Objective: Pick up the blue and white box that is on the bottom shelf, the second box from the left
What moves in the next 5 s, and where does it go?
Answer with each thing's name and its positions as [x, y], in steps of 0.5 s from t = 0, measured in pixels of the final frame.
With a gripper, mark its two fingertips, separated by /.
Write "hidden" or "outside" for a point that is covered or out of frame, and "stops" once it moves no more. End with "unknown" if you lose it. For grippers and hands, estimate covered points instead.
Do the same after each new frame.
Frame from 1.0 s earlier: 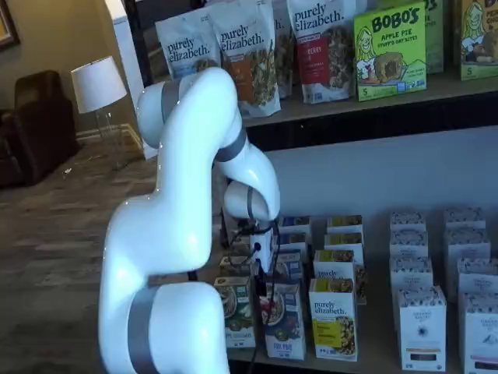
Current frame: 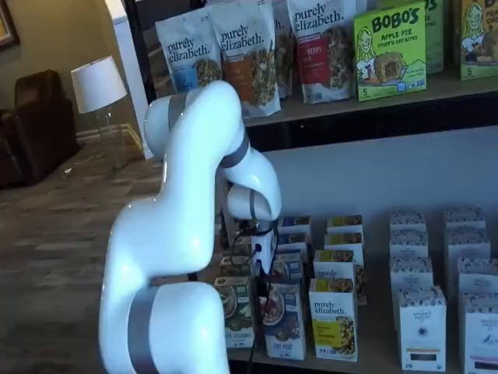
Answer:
gripper: [263, 293]/[269, 271] [265, 294]/[271, 272] [268, 294]/[274, 273] [269, 301]/[275, 280] [270, 308]/[276, 287] [272, 311]/[277, 289] [272, 312]/[277, 291] [273, 312]/[277, 294] [274, 310]/[277, 297] stops

